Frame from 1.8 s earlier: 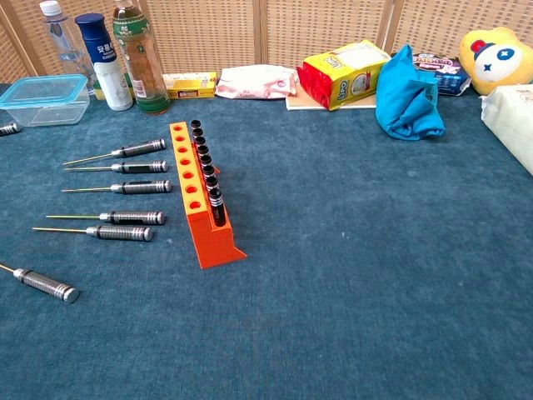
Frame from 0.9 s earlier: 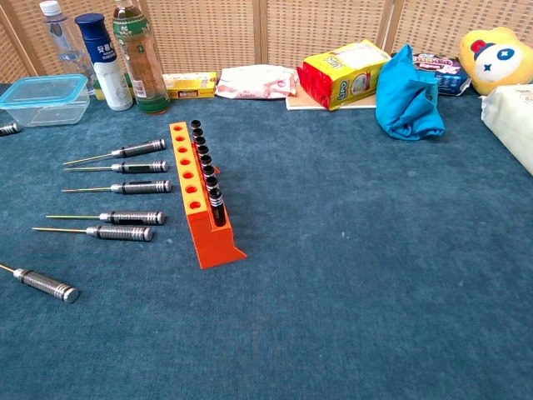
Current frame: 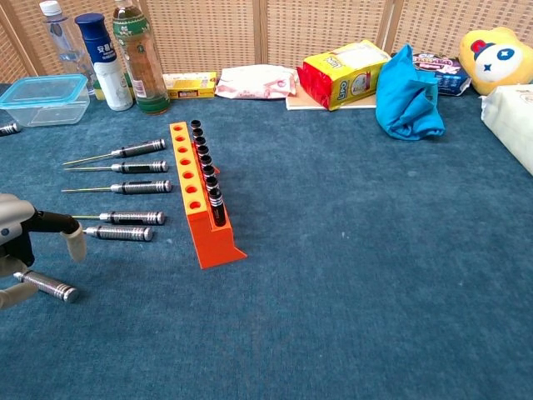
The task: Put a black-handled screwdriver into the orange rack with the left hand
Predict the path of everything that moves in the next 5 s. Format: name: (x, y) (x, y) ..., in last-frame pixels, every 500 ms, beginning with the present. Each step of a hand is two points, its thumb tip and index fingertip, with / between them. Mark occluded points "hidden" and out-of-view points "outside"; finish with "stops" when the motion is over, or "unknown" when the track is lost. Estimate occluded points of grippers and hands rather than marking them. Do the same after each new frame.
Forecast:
black-handled screwdriver: (37, 281) (37, 281) (37, 281) (37, 281) (37, 283) (38, 287) (41, 282) (40, 269) (17, 232) (3, 187) (25, 160)
left robot hand: (35, 287)/(78, 258) (24, 290)/(65, 261) (26, 299)/(65, 271) (33, 300)/(70, 273) (37, 301)/(70, 280) (37, 302)/(63, 289) (31, 303)/(55, 294) (26, 293)/(51, 281) (8, 241)/(23, 238) outside (0, 167)/(5, 133)

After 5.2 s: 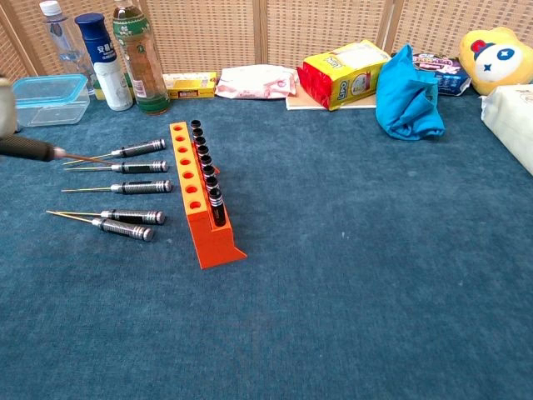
black-handled screwdriver: (37, 151) (62, 119) (81, 115) (89, 119) (100, 122) (108, 133) (115, 143) (126, 143) (134, 145) (144, 152) (172, 174)
left robot hand: (0, 167)/(5, 133) (25, 123)/(31, 89) (52, 117)/(61, 84) (66, 120)/(77, 90) (78, 122)/(88, 92) (86, 131)/(96, 103) (91, 140)/(101, 112) (101, 137)/(112, 110) (111, 139)/(121, 113) (125, 146)/(134, 120) (139, 138)/(164, 114)

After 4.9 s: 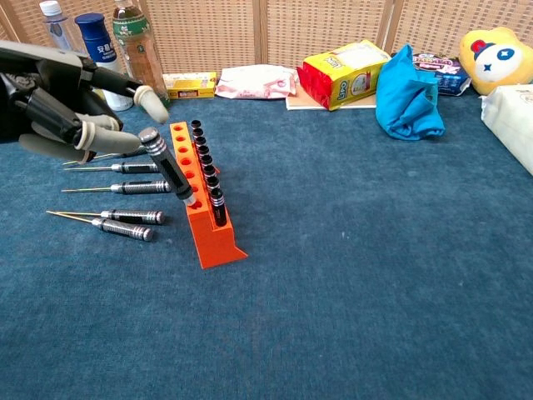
left robot hand: (138, 143)/(163, 119) (140, 116)/(167, 95) (127, 92)/(151, 70) (140, 106)/(163, 85) (153, 116)/(176, 96) (165, 118)/(188, 97) (171, 119)/(193, 99) (161, 97)/(184, 76) (124, 74)/(147, 50) (84, 67)/(94, 46) outside

